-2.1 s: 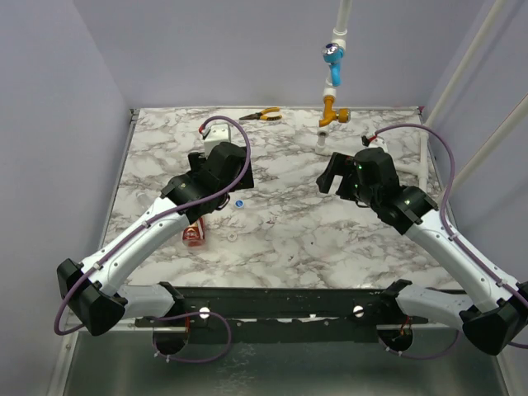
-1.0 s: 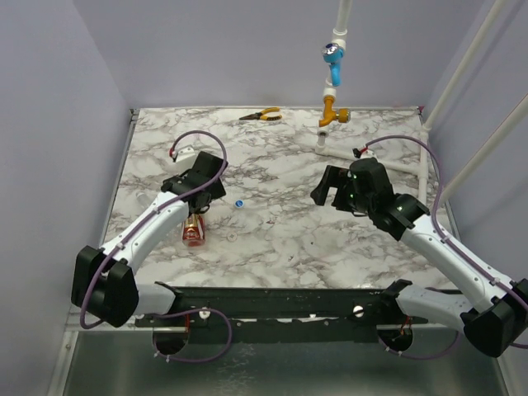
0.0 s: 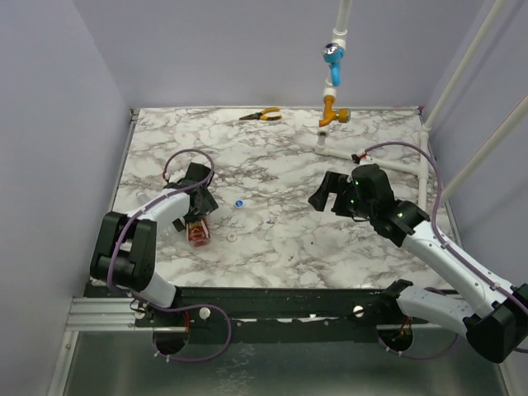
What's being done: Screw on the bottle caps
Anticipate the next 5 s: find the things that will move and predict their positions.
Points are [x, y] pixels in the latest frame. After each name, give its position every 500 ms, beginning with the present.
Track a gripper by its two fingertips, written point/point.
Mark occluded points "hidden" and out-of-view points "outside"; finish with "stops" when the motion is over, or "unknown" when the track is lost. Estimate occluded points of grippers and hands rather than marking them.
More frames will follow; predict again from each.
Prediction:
amber bottle with red label: [196, 220] [199, 218] [193, 207] [186, 204] [184, 202] [185, 203] [219, 212] [259, 216] [227, 203] [191, 198] [191, 198]
robot's left gripper: [185, 225]/[208, 211] [190, 222]/[205, 214] [183, 209]/[200, 201] [175, 205]/[192, 197] [173, 202]/[191, 194] [173, 201]/[191, 194] [213, 204]/[231, 202] [263, 215]/[279, 223] [207, 188]/[225, 189] [176, 194]/[195, 192] [178, 195]/[197, 192]
robot's right gripper: [311, 198]/[336, 202] [286, 221]/[312, 220] [247, 230]/[263, 225] [224, 232]/[238, 227] [226, 236]/[239, 230] [229, 237]/[239, 233] [280, 236]/[290, 234] [310, 220]/[321, 221] [257, 229]/[273, 225] [237, 232]/[249, 228] [238, 239]/[250, 235]

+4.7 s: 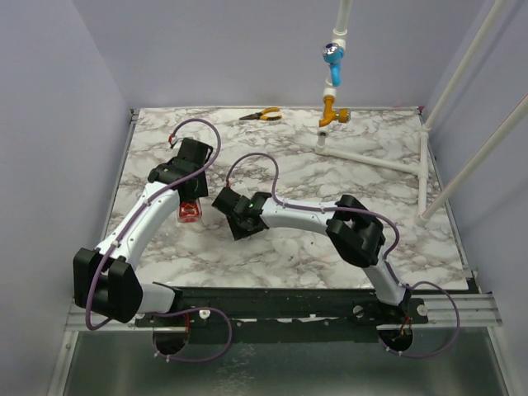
amber bottle with red label: [191, 198] [191, 199] [221, 207] [268, 232] [276, 229] [274, 226] [266, 213] [265, 215] [265, 218] stops
robot's left gripper: [177, 194]/[196, 192] [178, 194]/[197, 192] [187, 196]/[206, 194] [261, 227]/[274, 238] [268, 223]/[287, 240] [275, 218]/[284, 226] [277, 190]/[288, 199] [269, 206]/[277, 219] [275, 205]/[282, 220] stops
robot's right gripper: [239, 235]/[250, 231] [239, 239]/[249, 235] [261, 240]/[268, 238] [324, 206]/[332, 208] [326, 208]/[333, 210] [327, 208]/[334, 209] [311, 184]/[317, 185] [301, 187]/[306, 187] [294, 203]/[298, 203] [291, 206]/[295, 206] [292, 208]/[296, 208]

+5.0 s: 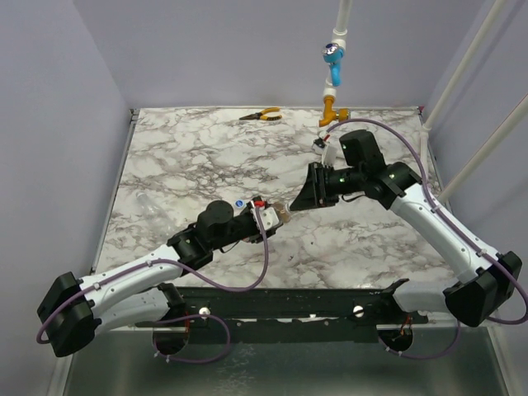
amber bottle with red label: [266, 221] [266, 215] [266, 208] [265, 203] [266, 200] [273, 198] [277, 197] [289, 200] stops
white bottle cap: [290, 208] [289, 201] [288, 193] [288, 186] [288, 182] [293, 180] [295, 179] [308, 182] [301, 180] [297, 180] [292, 179]
robot's left gripper: [277, 208]/[283, 223] [277, 201]/[284, 214] [275, 192]/[283, 204] [272, 188]/[282, 198] [272, 185]/[283, 195] [280, 182]/[291, 190] [283, 181]/[295, 189] [294, 184]/[306, 194] [290, 185]/[302, 194] [290, 186]/[301, 197] [288, 187]/[299, 197]
robot's right gripper: [292, 208]/[296, 208] [292, 202]/[297, 203] [290, 192]/[296, 195] [287, 185]/[292, 189] [286, 181]/[292, 186] [291, 178]/[298, 182] [293, 175]/[302, 180] [288, 162]/[304, 171] [296, 153]/[323, 161] [282, 152]/[307, 147] [278, 160]/[300, 154]

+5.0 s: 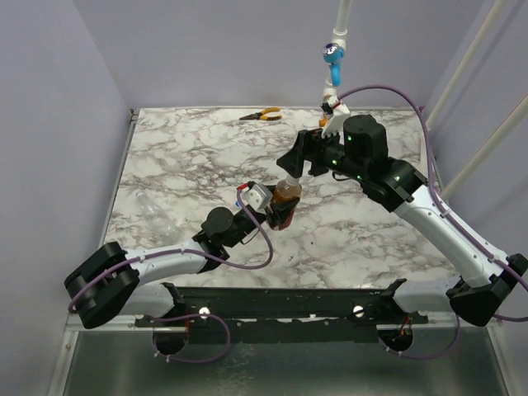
robot's right gripper: [278, 161]/[300, 154] [275, 162]/[296, 156] [269, 168]/[290, 162] [270, 169]/[291, 163] [271, 167]/[294, 162] [271, 167]/[293, 161] [272, 166]/[292, 162] [272, 167]/[291, 162] [273, 167]/[293, 162] [272, 162]/[290, 158] [269, 162]/[287, 158]

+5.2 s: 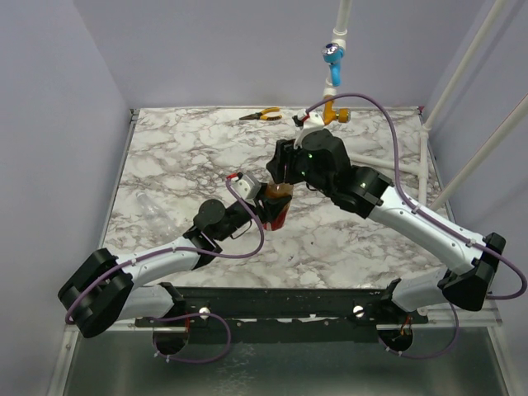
robot's right gripper: [268, 164]/[284, 160] [269, 166]/[283, 163] [272, 168]/[285, 165] [273, 171]/[287, 169] [277, 174]/[294, 172] [269, 160]/[296, 157] [259, 163]/[283, 159] [259, 163]/[282, 160] [264, 165]/[287, 162] [263, 161]/[287, 159] [260, 164]/[281, 163]

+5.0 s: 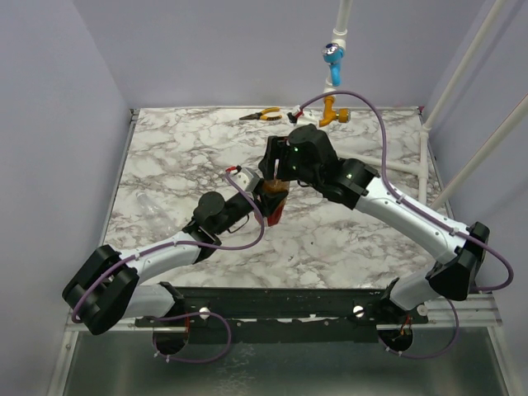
robot's right gripper: [260, 164]/[281, 162] [260, 167]/[282, 164] [267, 170]/[292, 167] [278, 150]/[301, 150] [262, 154]/[282, 153] [263, 156]/[283, 155] [262, 158]/[282, 157] [268, 160]/[288, 159] [275, 167]/[296, 167] [283, 155]/[304, 155] [283, 171]/[299, 167]

